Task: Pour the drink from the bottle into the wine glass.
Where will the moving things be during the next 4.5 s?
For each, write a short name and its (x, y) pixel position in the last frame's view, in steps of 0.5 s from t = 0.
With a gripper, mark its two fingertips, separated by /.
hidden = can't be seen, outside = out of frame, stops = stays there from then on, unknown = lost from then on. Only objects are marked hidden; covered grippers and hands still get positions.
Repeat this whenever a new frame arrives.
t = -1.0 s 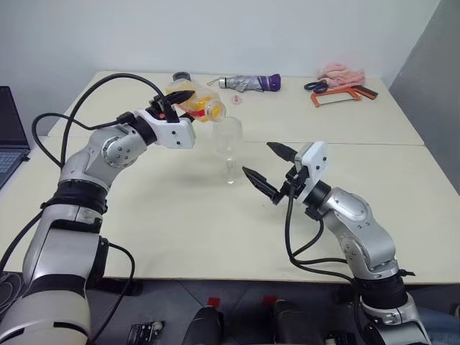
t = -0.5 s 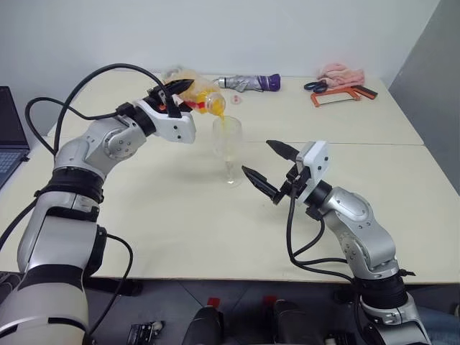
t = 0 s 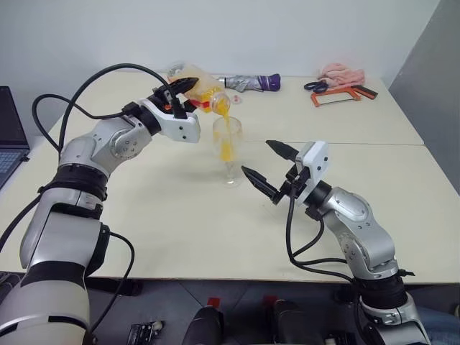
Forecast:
clear plastic juice bottle: (199, 88) (196, 85) (194, 84) (193, 83) (195, 87) (194, 95) (164, 113) (160, 128) (157, 143) (154, 155)
left gripper: (199, 78)/(198, 107) (198, 75)/(197, 105) (196, 75)/(195, 104) (195, 74)/(194, 103) (195, 78)/(195, 107) (188, 89)/(195, 112) (144, 112)/(173, 117) (139, 136)/(169, 142) (134, 159)/(164, 166) (129, 184)/(160, 189)
right gripper: (241, 166)/(265, 141) (243, 169)/(267, 144) (248, 171)/(272, 146) (251, 171)/(275, 146) (252, 172)/(275, 146) (249, 173)/(271, 147) (231, 185)/(250, 155) (240, 189)/(260, 162) (248, 193)/(269, 170) (264, 191)/(288, 176)

